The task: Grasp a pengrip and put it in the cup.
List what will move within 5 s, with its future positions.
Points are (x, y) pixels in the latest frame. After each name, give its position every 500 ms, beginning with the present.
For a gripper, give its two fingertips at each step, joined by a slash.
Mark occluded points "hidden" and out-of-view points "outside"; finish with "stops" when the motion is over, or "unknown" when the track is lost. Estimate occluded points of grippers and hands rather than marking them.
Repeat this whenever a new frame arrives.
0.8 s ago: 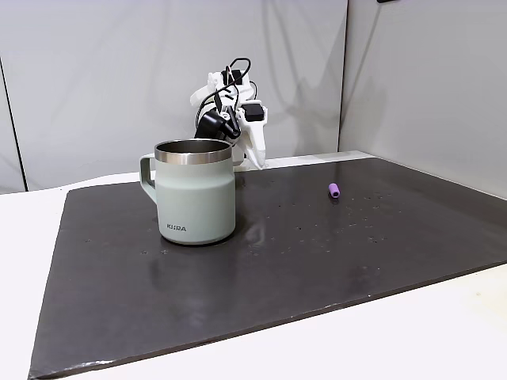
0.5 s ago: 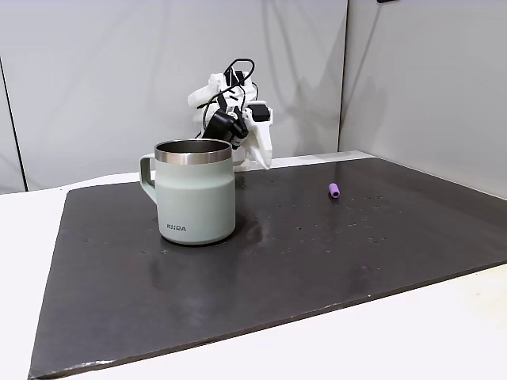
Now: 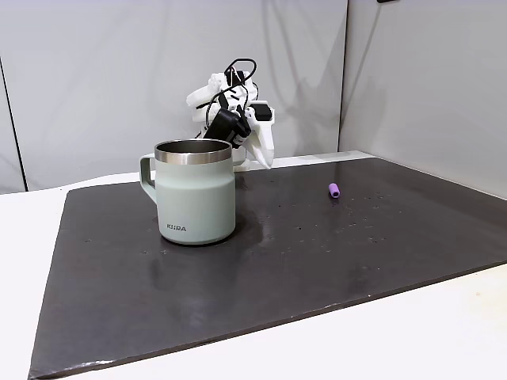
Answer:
purple pen grip: (334, 190) (334, 190) (334, 190) (334, 190) (334, 190) (334, 190) (326, 189) (276, 150) (227, 112) (196, 100) hidden
white robot gripper: (269, 168)/(271, 166) (286, 149)/(289, 146) (310, 161)/(319, 158) (319, 171)/(340, 167) (323, 183)/(350, 179) (323, 195)/(345, 192) (323, 195)/(330, 192) (270, 152)/(278, 151) (217, 110)/(226, 110) (187, 99)/(193, 99) (185, 103)/(202, 111)

